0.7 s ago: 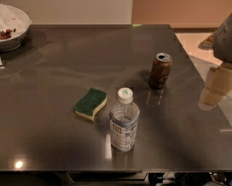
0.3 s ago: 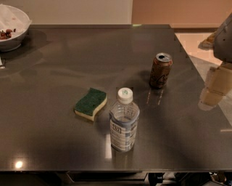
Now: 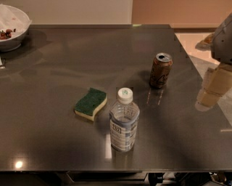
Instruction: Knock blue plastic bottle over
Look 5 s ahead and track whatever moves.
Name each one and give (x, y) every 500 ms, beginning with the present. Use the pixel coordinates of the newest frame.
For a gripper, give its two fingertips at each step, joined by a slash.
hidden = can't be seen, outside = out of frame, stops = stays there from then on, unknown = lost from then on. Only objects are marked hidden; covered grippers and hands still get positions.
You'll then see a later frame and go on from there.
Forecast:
clear plastic bottle with blue label: (124, 122) (124, 122) (124, 122) (124, 122) (124, 122) (124, 122) (124, 122) (124, 121) (124, 121) (131, 106) (143, 99)
robot gripper: (196, 47)/(200, 109) (182, 53)/(189, 116) (163, 61)/(174, 127) (146, 70)/(160, 139) (133, 80)/(150, 148) (126, 82)/(146, 151) (119, 87)/(137, 150) (113, 94)/(128, 146) (111, 103)/(119, 135) (119, 91)/(125, 119) (131, 87)/(136, 112)

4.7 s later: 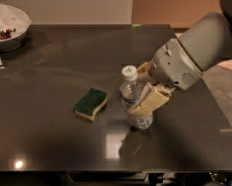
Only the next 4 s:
clear plastic bottle with blue label: (136, 100) (146, 99) (156, 99) (163, 101) (162, 104) (159, 106) (154, 106) (147, 105) (141, 104)
robot gripper: (123, 86)/(129, 112) (135, 88)/(139, 112) (146, 90)/(149, 112) (155, 93)/(156, 114) (154, 97)/(155, 118) (150, 98)/(151, 121) (146, 95)/(150, 127) (142, 89)/(151, 135) (138, 83)/(151, 143)

